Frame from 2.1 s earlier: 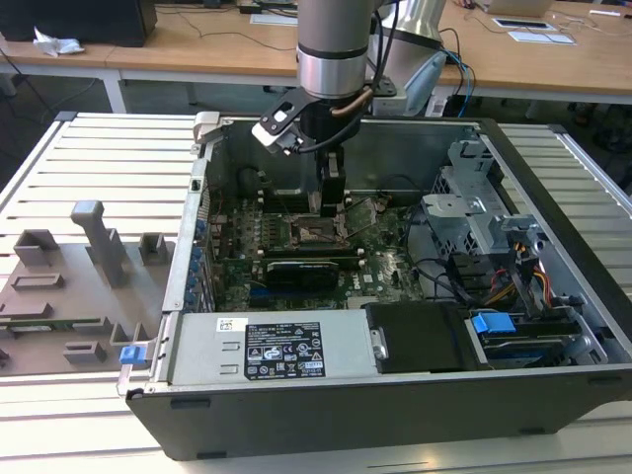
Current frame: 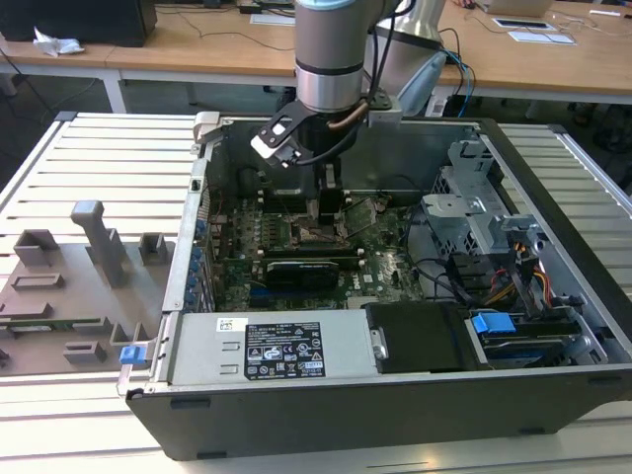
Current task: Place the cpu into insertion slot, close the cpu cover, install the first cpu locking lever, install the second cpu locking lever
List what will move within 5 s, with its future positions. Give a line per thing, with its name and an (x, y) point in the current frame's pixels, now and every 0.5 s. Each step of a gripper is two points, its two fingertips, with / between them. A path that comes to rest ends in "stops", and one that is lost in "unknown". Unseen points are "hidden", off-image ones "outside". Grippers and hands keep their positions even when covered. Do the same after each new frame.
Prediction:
gripper: (325, 225)/(323, 205) (323, 231)/(320, 211) (321, 235)/(319, 216) (318, 239)/(316, 219) (318, 239)/(316, 220) (318, 240)/(316, 220) (318, 240)/(316, 221) (318, 241)/(316, 222) (318, 241)/(316, 222) (318, 243)/(316, 220) (319, 237)/(316, 214)

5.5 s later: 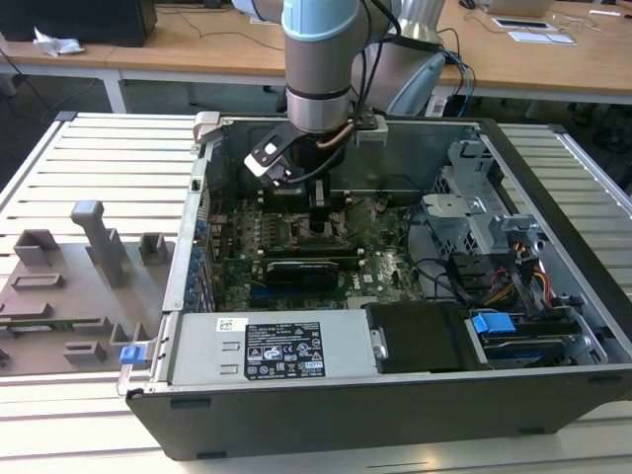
gripper: (318, 235)/(316, 218) (313, 229)/(313, 229) (314, 231)/(314, 231) (320, 227)/(320, 227) (321, 219)/(321, 218) (322, 213)/(322, 212) (323, 207)/(323, 206) (323, 202)/(323, 201) (324, 196)/(324, 196) (324, 192)/(324, 192) (325, 187)/(325, 186)

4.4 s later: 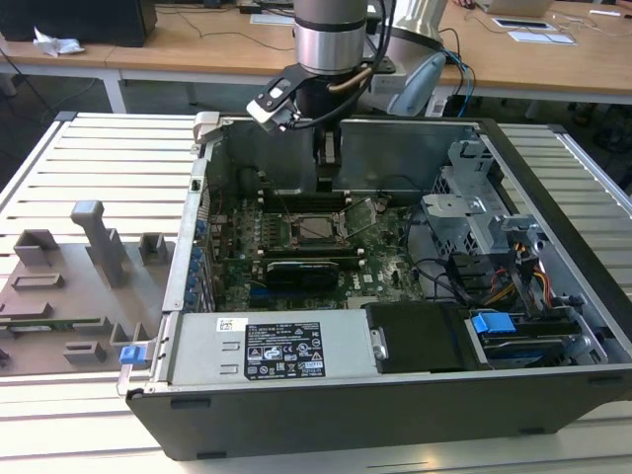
gripper: (324, 192)/(324, 192) (325, 188)/(324, 188) (325, 181)/(325, 181) (325, 179)/(325, 179) (325, 179)/(325, 179) (326, 179)/(326, 179) (337, 179)/(337, 179) (350, 179)/(350, 178) (365, 178)/(365, 178) (373, 178)/(373, 178) (383, 178)/(383, 178)

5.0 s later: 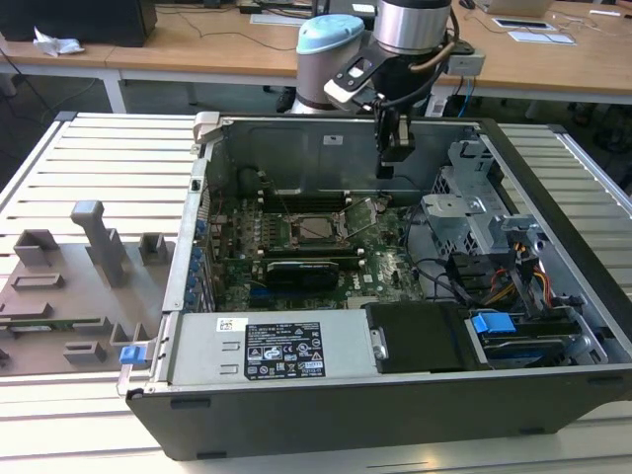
gripper: (383, 178)/(383, 178) (386, 179)/(386, 178) (386, 184)/(386, 184) (388, 188)/(388, 187) (386, 188)/(386, 188) (390, 188)/(390, 188) (392, 189)/(392, 189) (395, 190)/(395, 190) (394, 193)/(394, 193) stops

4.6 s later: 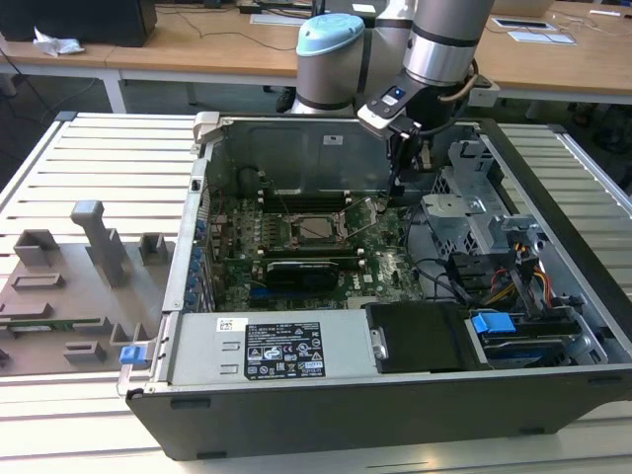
gripper: (394, 196)/(393, 196) (393, 199)/(393, 198) (392, 201)/(392, 201) (391, 205)/(391, 205) (390, 208)/(390, 208) (387, 210)/(387, 210) (378, 211)/(378, 210) (374, 211)/(374, 210) (368, 211)/(368, 210) (364, 211)/(364, 211) (360, 211)/(360, 211)

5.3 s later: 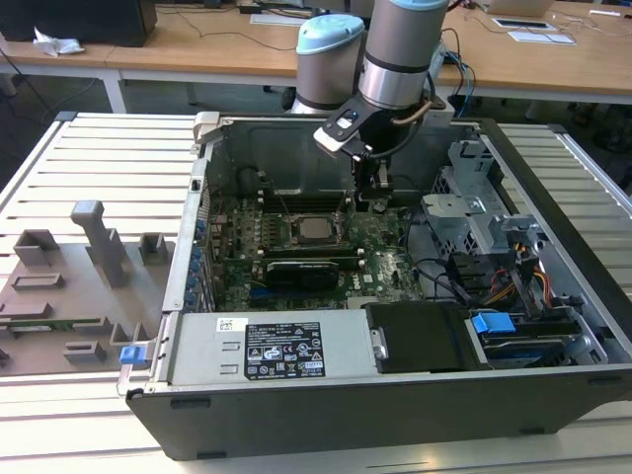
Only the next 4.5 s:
metal CPU socket cover: (345, 213) (342, 213) (340, 213) (335, 214) (327, 219) (316, 228) stops
gripper: (358, 211)/(358, 211) (355, 211)/(355, 211) (351, 211)/(351, 211) (349, 211)/(349, 211) (347, 211)/(347, 211) (345, 211)/(345, 211) (342, 212)/(342, 212) (341, 214)/(340, 214) (339, 218)/(339, 218) (336, 223)/(336, 223)

